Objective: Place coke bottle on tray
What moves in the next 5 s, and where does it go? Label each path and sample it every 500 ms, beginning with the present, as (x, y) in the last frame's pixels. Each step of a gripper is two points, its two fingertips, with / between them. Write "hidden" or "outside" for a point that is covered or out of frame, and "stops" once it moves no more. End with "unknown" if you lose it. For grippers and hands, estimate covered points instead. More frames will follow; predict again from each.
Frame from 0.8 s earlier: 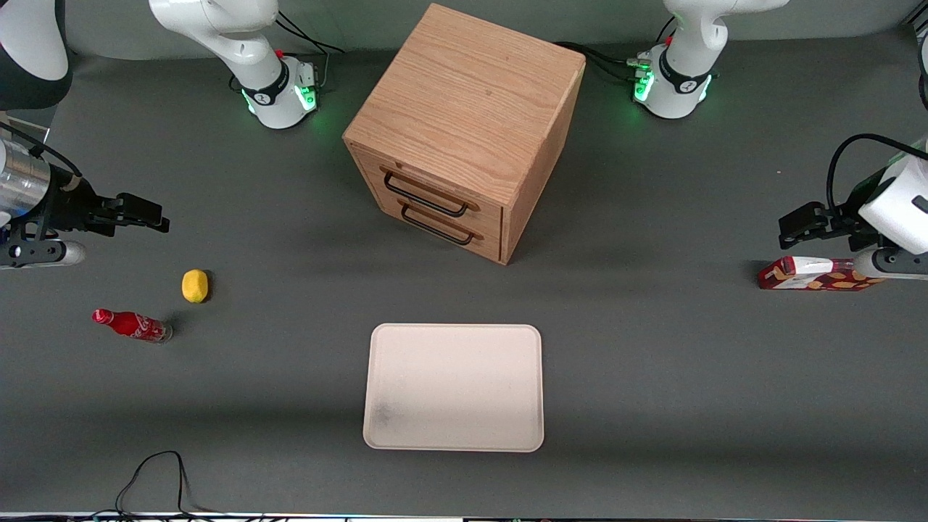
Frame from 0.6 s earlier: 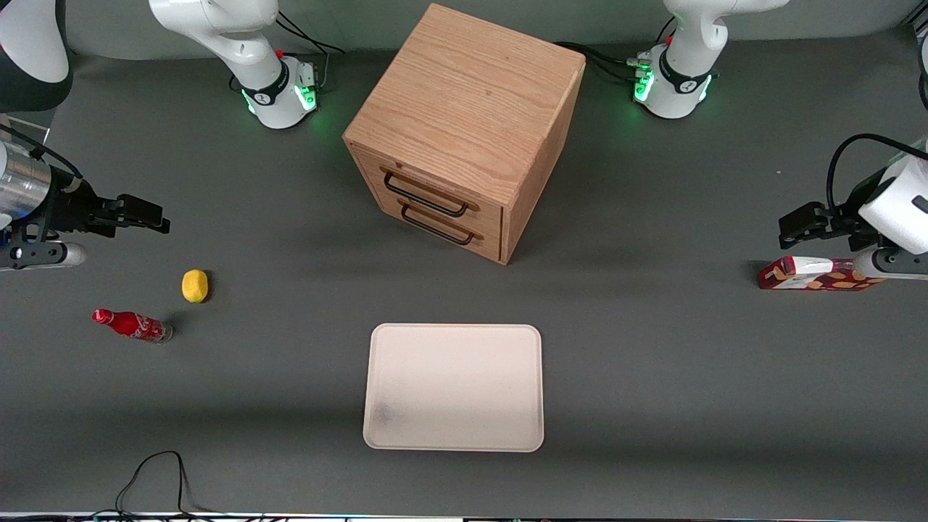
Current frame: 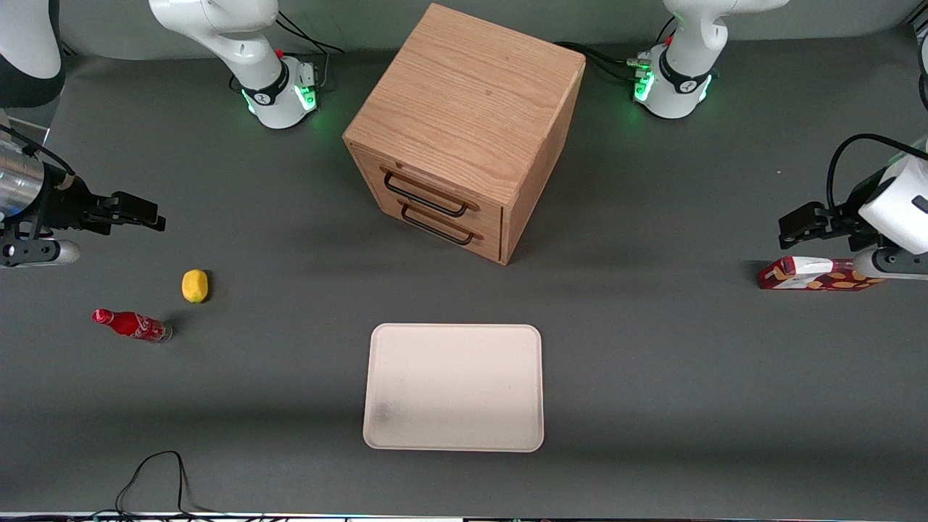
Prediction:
red coke bottle: (136, 326) (136, 326) (136, 326) (136, 326) (136, 326) (136, 326) (136, 326) (136, 326) (136, 326) (136, 326) (114, 316)
gripper: (113, 230)/(163, 226) (81, 230)/(133, 228) outside/(20, 231) outside/(6, 247) outside/(38, 266) (41, 301)/(87, 295) (71, 319)/(115, 311) (84, 322)/(127, 312) (97, 319)/(125, 312) (106, 317)/(120, 314) (96, 317)/(110, 314)

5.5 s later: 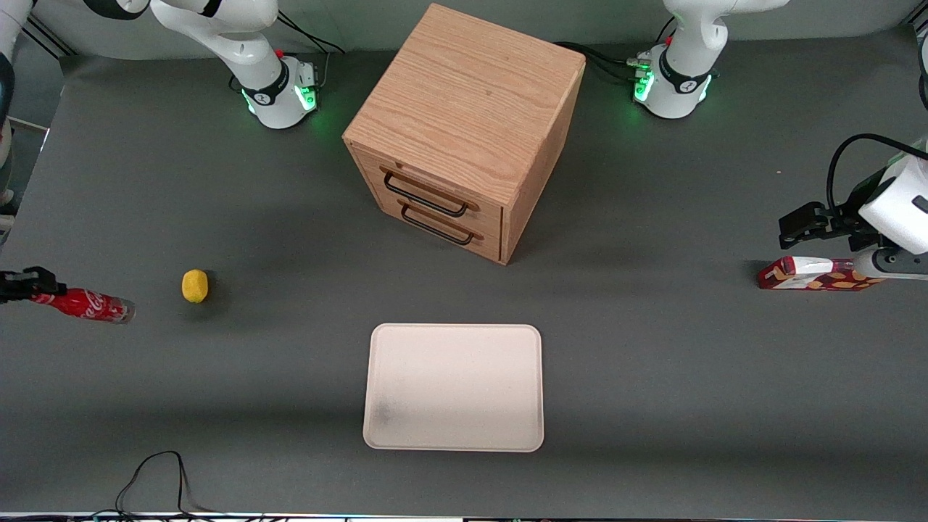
red coke bottle: (87, 304) (65, 290) (142, 329) (254, 374) (327, 400) (367, 411) (377, 408) stops
gripper: (48, 294)/(64, 290) (6, 270)/(24, 267) (105, 316)/(122, 316) (231, 361)/(247, 364) (313, 390)/(329, 391) (352, 395)/(367, 395) (359, 391)/(373, 391) (354, 386)/(376, 386) (340, 384)/(384, 385) (334, 385)/(378, 387) (254, 351)/(301, 354)

